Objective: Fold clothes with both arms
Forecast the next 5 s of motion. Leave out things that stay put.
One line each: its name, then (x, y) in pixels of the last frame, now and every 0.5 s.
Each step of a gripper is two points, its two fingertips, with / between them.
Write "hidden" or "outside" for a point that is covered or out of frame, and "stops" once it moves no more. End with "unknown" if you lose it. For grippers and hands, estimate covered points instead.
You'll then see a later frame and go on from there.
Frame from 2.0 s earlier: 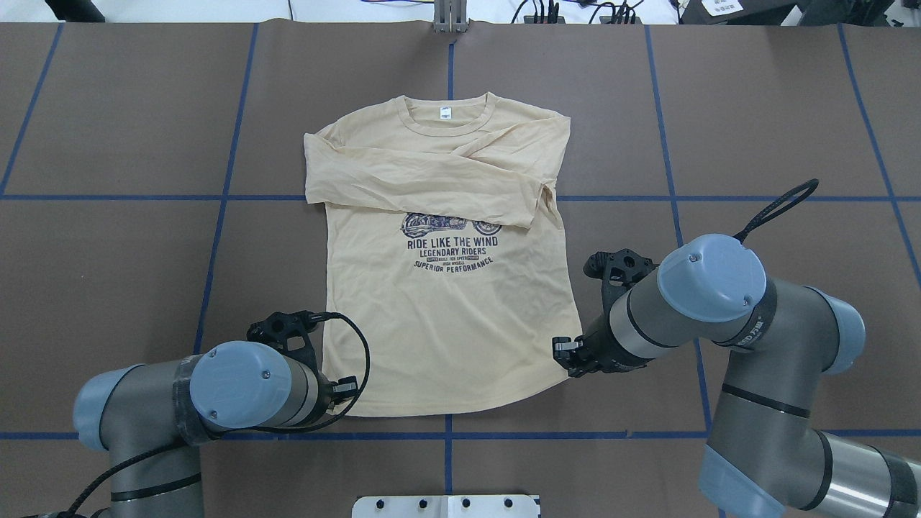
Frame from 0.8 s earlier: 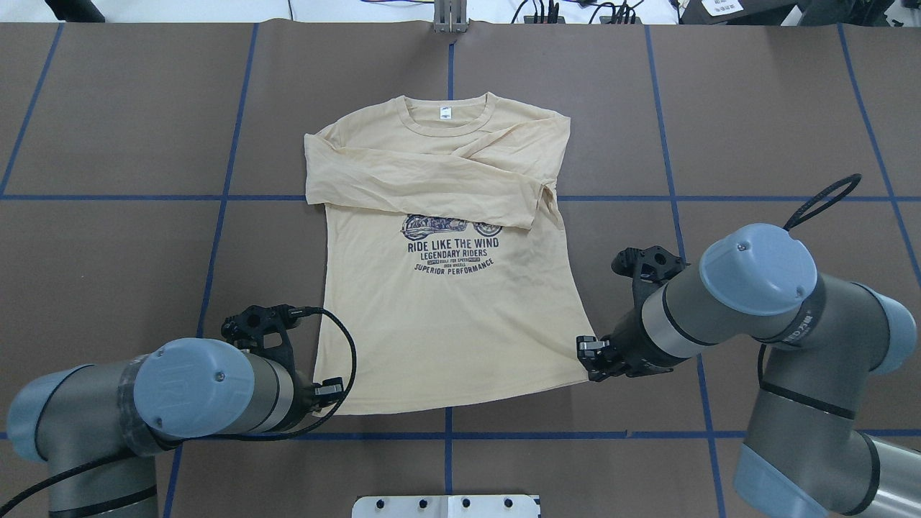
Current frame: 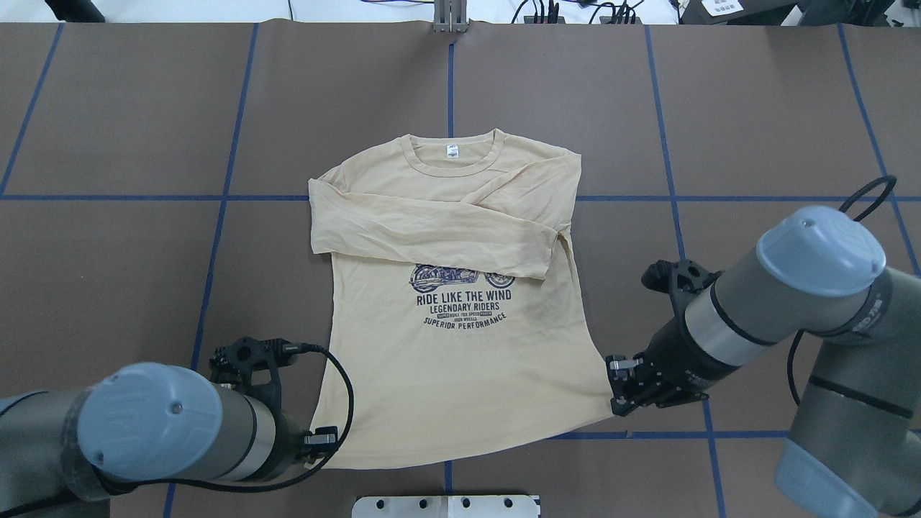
cream long-sleeved shirt: (455, 302) (453, 254) (452, 226) (451, 219) stops
robot's left gripper: (309, 460)/(310, 459) (316, 364)/(317, 364) (291, 229)/(292, 229) (306, 172)/(307, 171) (316, 147)/(317, 147) (326, 144)/(327, 144) (343, 152)/(344, 151) (338, 161)/(339, 161) (325, 155)/(326, 154) (327, 152)/(328, 151) (332, 149)/(334, 148)
robot's right gripper: (616, 423)/(618, 423) (612, 318)/(614, 319) (600, 214)/(602, 215) (584, 160)/(585, 161) (566, 128)/(567, 129) (560, 136)/(561, 137) (551, 154)/(552, 154) (559, 153)/(560, 153) stops

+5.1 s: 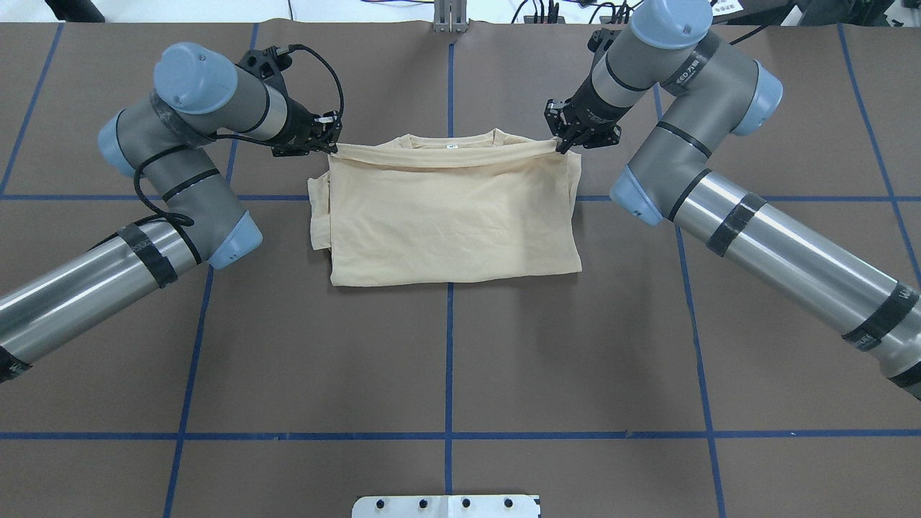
cream long-sleeved shirt: (449, 211) (449, 211) (449, 211) (449, 211) (449, 211) (449, 211) (447, 212) (446, 217) (444, 234) (442, 300) (442, 335)
robot's left gripper: (332, 149)/(334, 148) (302, 148)/(333, 136) (277, 149)/(323, 130) (277, 144)/(323, 125) (278, 144)/(324, 125) (277, 145)/(323, 126) (276, 146)/(322, 127) (276, 145)/(322, 126) (274, 145)/(320, 126) (265, 150)/(312, 131) (252, 159)/(298, 141)
robot's right gripper: (559, 148)/(560, 149) (544, 139)/(575, 151) (549, 179)/(596, 199) (545, 233)/(591, 252) (544, 248)/(588, 265) (545, 254)/(585, 269) (555, 262)/(570, 267) (557, 272)/(558, 272) (537, 332)/(538, 333) (490, 425)/(492, 425) (440, 489)/(444, 490)

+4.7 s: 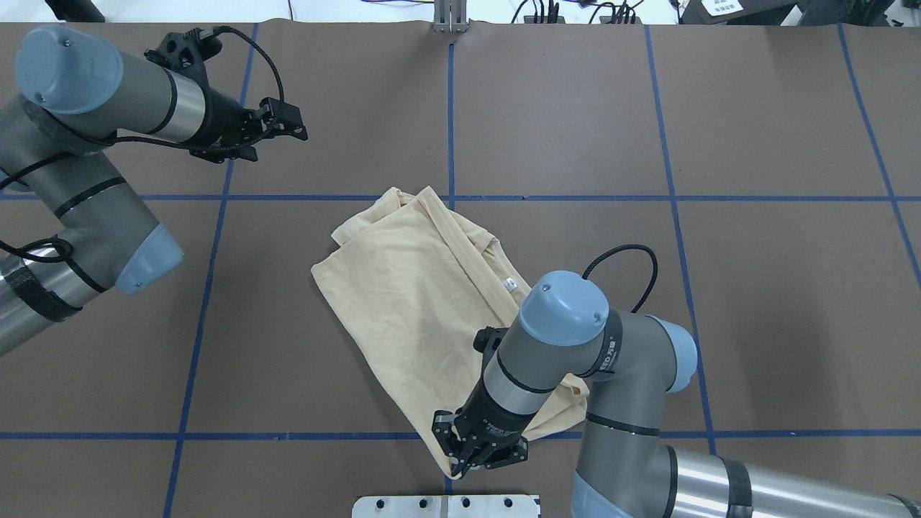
cream long-sleeved shirt: (442, 327) (443, 339) (443, 348) (443, 348) (443, 348) (443, 348) (443, 348) (443, 348) (445, 348) (449, 348) (453, 335)
robot's left gripper: (261, 152)/(307, 134) (250, 161)/(296, 143) (251, 164)/(297, 146) (271, 193)/(317, 175) (310, 261)/(354, 243) (310, 276)/(353, 259) (310, 277)/(349, 262) (316, 276)/(347, 265) (330, 272)/(334, 270) (345, 267)/(346, 266) (366, 231)/(367, 230)
robot's right gripper: (468, 456)/(469, 456) (433, 486)/(447, 491) (429, 399)/(485, 426) (467, 278)/(520, 312) (493, 237)/(543, 271) (495, 234)/(545, 268) (495, 233)/(545, 267) (495, 235)/(545, 268) (497, 236)/(546, 269) (499, 234)/(549, 268) (508, 227)/(557, 262)

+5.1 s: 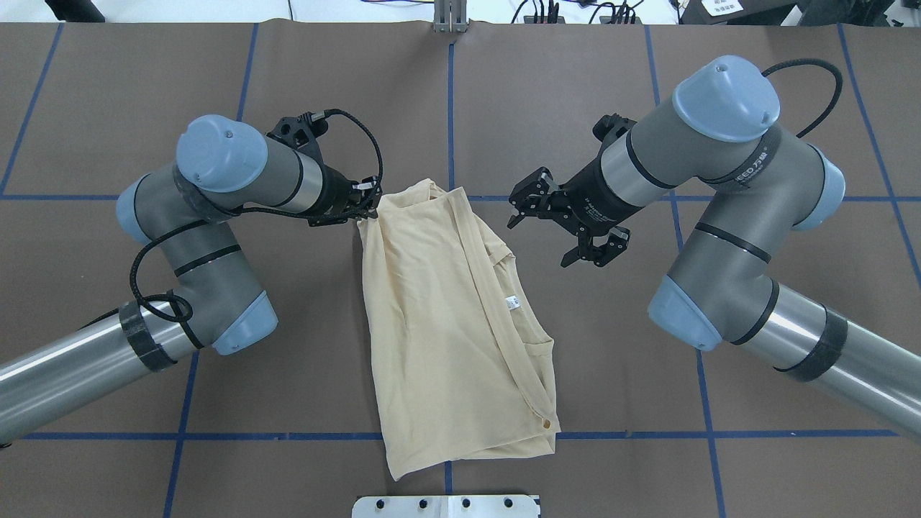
cream long-sleeved shirt: (453, 332) (441, 298) (419, 255) (415, 246) stops
robot's left gripper: (370, 221)/(371, 220) (386, 167)/(387, 166) (369, 127)/(370, 127) (360, 105)/(371, 99) (320, 107)/(365, 87) (262, 142)/(308, 129) (229, 170)/(275, 158) (221, 175)/(267, 163) stops
robot's right gripper: (510, 226)/(559, 261) (520, 221)/(568, 257) (525, 217)/(572, 253) (526, 218)/(574, 254) (519, 219)/(567, 253) (482, 260)/(535, 279) (447, 313)/(505, 314) (442, 322)/(496, 313) (453, 339)/(505, 328) (463, 344)/(515, 332) (478, 348)/(532, 337)

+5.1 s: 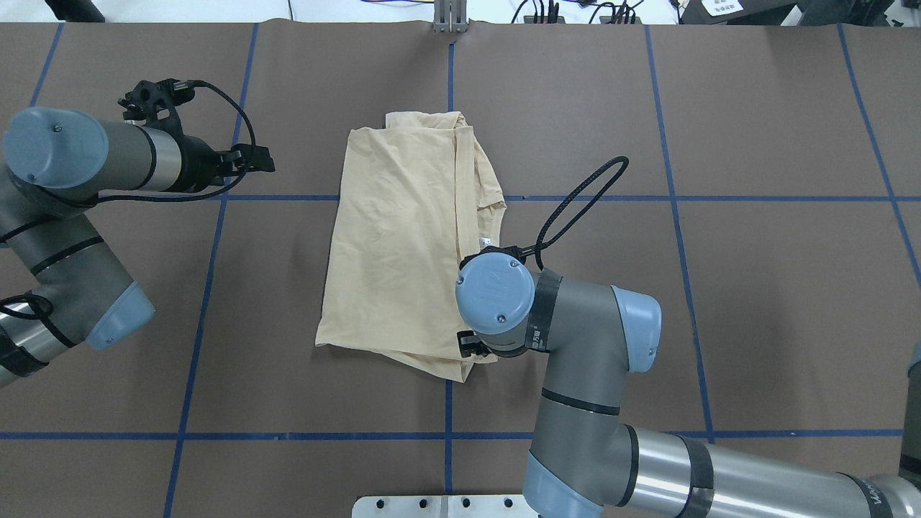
robot's left gripper: (224, 178)/(271, 166) (226, 178)/(272, 166) (227, 177)/(273, 165) (227, 177)/(273, 165) (228, 177)/(274, 165) (228, 178)/(275, 165) (230, 179)/(276, 167) (230, 179)/(277, 167) (235, 179)/(281, 166) (272, 219)/(316, 197) (305, 273)/(347, 248)
robot's right gripper: (483, 350)/(537, 338) (500, 352)/(554, 340) (484, 316)/(539, 305) (461, 271)/(513, 259) (467, 264)/(517, 251) (479, 256)/(527, 242) (500, 246)/(549, 233) (514, 221)/(563, 208) (500, 208)/(551, 197) (495, 243)/(550, 240) (484, 259)/(540, 265)

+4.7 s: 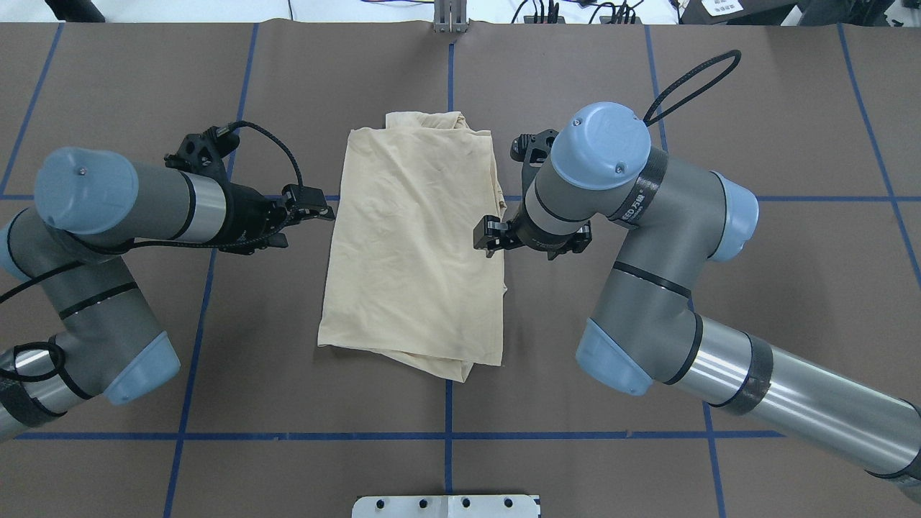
robot's left gripper: (286, 236)/(329, 213) (313, 291)/(356, 266) (315, 322)/(358, 298) (309, 336)/(353, 313) (316, 339)/(353, 320) (323, 342)/(353, 327) (329, 341)/(352, 329) (341, 337)/(342, 336) stops
robot's right gripper: (491, 252)/(547, 253) (483, 261)/(539, 267) (483, 262)/(539, 268) (483, 262)/(539, 268) (481, 261)/(538, 268) (482, 261)/(539, 268) (482, 261)/(539, 267) (484, 262)/(541, 268) (477, 268)/(533, 279) (446, 306)/(497, 334) (441, 318)/(483, 355)

